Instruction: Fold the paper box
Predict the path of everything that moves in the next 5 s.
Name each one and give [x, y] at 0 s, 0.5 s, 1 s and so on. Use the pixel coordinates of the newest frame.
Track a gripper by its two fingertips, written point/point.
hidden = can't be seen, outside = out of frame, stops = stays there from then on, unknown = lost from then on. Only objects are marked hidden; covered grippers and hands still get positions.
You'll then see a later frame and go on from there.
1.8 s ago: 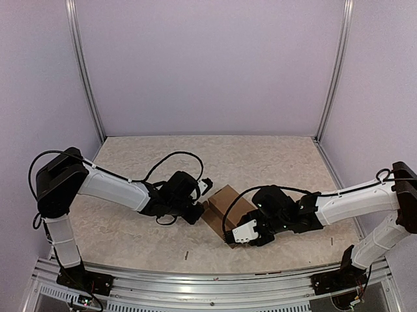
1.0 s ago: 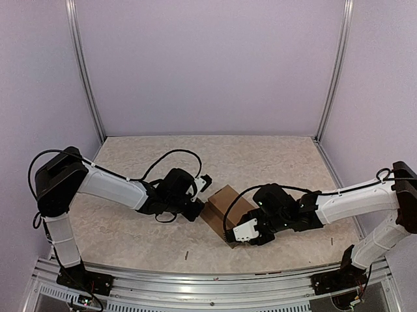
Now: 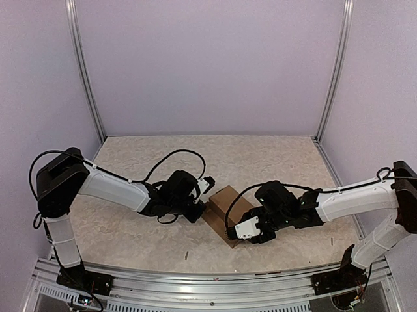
robot's left gripper: [203, 207]/[204, 207] [205, 205]/[205, 205] [205, 205]/[205, 205] [205, 203]/[205, 204] [204, 202]/[204, 202] [206, 200]/[206, 200] [210, 197]/[211, 197] [211, 198]/[211, 198] [206, 207]/[206, 207] [203, 213]/[203, 213] [201, 212]/[202, 212]

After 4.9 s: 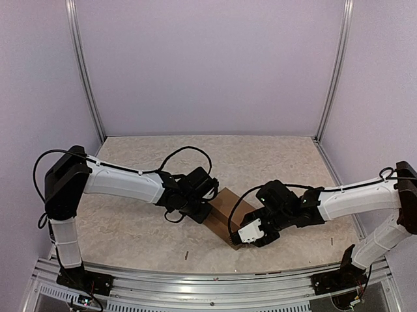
robot's left gripper: [202, 212]/[202, 212] [197, 216]/[199, 218] [191, 208]/[198, 213] [197, 205]/[202, 208] [200, 209]/[200, 209] [201, 209]/[201, 209] [201, 208]/[201, 208] [202, 207]/[202, 207] [203, 206]/[203, 206] [204, 204]/[204, 204] [204, 202]/[204, 202]

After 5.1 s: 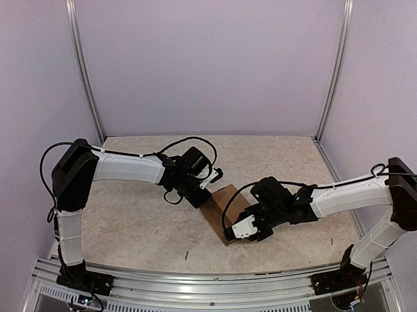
brown cardboard box: [231, 213] [233, 213] [233, 213] [233, 213] [233, 213] [232, 211] [232, 210] [233, 209] [239, 209] stops
robot's left gripper: [206, 201]/[206, 201] [209, 199]/[209, 199] [211, 198]/[211, 199] [210, 199]/[211, 199] [210, 199]/[210, 199] [209, 198]/[209, 198] [208, 196]/[209, 196] [211, 195]/[211, 195] [211, 196]/[213, 198] [205, 196]/[211, 201] [206, 192]/[211, 196]
robot's right gripper: [242, 237]/[237, 225] [242, 237]/[237, 225] [242, 237]/[237, 225] [242, 238]/[236, 223] [240, 237]/[236, 222] [238, 231]/[237, 220] [239, 232]/[236, 219] [239, 232]/[237, 219] [246, 231]/[243, 216] [261, 217]/[260, 198] [248, 199]/[251, 186]

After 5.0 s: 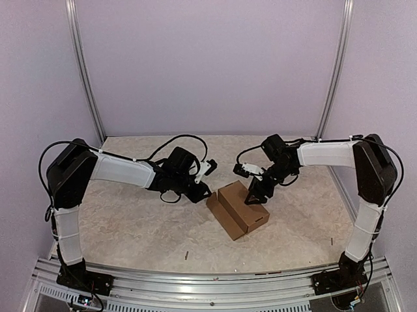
brown cardboard box: [238, 209] [235, 210] [235, 209] [238, 212] [235, 212] [233, 211] stops
robot's left gripper: [206, 191]/[210, 195] [205, 200]/[206, 200] [205, 199]/[206, 199] [207, 202]/[207, 203] [205, 203]/[205, 203] [203, 203]/[204, 203] [203, 202]/[203, 203] [202, 201]/[202, 201] [198, 201]/[201, 203] [192, 195]/[198, 199] [196, 200]/[201, 204]
robot's right gripper: [247, 202]/[250, 190] [243, 202]/[245, 192] [240, 196]/[243, 184] [230, 195]/[235, 182] [228, 196]/[232, 183] [225, 198]/[229, 183] [223, 198]/[227, 184] stops

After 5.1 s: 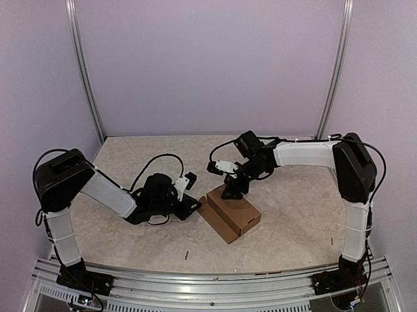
robot's left gripper: [196, 202]/[200, 204] [198, 204]/[198, 204] [200, 205]/[200, 205] [201, 205]/[201, 205] [202, 202]/[202, 202] [202, 201]/[203, 201] [201, 204]/[201, 204] [201, 204]/[201, 204] [202, 202]/[202, 202] [204, 203]/[205, 203] [205, 203]/[205, 204]
robot's right gripper: [223, 199]/[226, 184] [223, 199]/[226, 184] [223, 199]/[226, 184] [224, 199]/[227, 184] [225, 199]/[228, 184] [224, 200]/[227, 185] [223, 201]/[226, 186] [223, 201]/[225, 187] [222, 202]/[225, 188] [235, 203]/[237, 187] [254, 228]/[248, 200]

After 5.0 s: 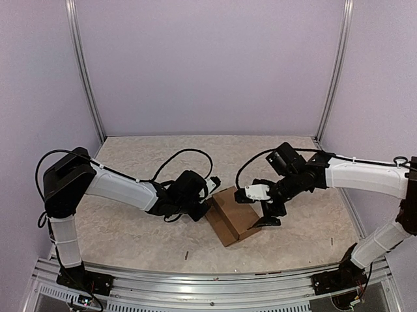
robot's right gripper: [254, 226]/[249, 198] [253, 249]/[243, 224] [247, 236]/[241, 217] [245, 235]/[241, 221] [243, 235]/[239, 221] [245, 232]/[242, 217] stops

